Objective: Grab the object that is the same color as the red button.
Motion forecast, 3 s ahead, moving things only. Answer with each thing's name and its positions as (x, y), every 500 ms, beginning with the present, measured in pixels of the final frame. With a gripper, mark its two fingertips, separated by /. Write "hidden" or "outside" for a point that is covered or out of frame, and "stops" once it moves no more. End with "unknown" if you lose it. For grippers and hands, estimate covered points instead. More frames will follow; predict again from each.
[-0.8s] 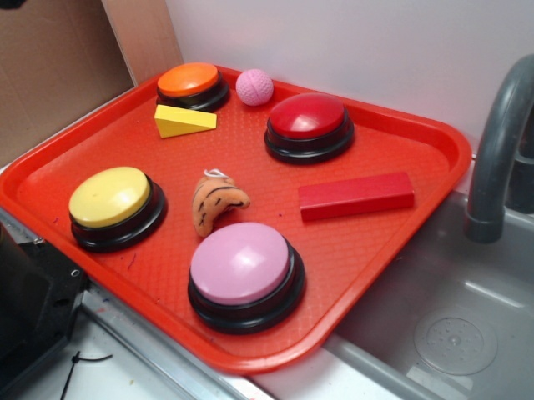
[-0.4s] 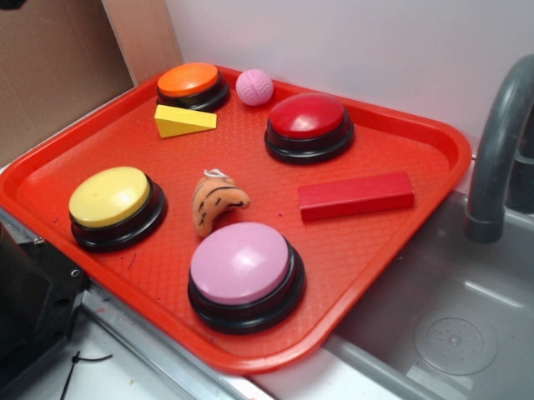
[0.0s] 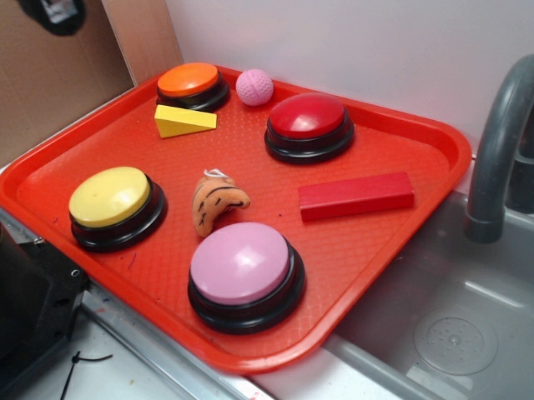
red rectangular block: (356, 197) (356, 197) (356, 197) (356, 197) (346, 184) (333, 167) (320, 151)
robot's right gripper: outside/(80, 24) (184, 28)/(209, 67) (274, 87)/(300, 126) (307, 135)/(330, 178) (325, 173)/(345, 217) (336, 187)/(352, 223) (317, 179)/(331, 210)

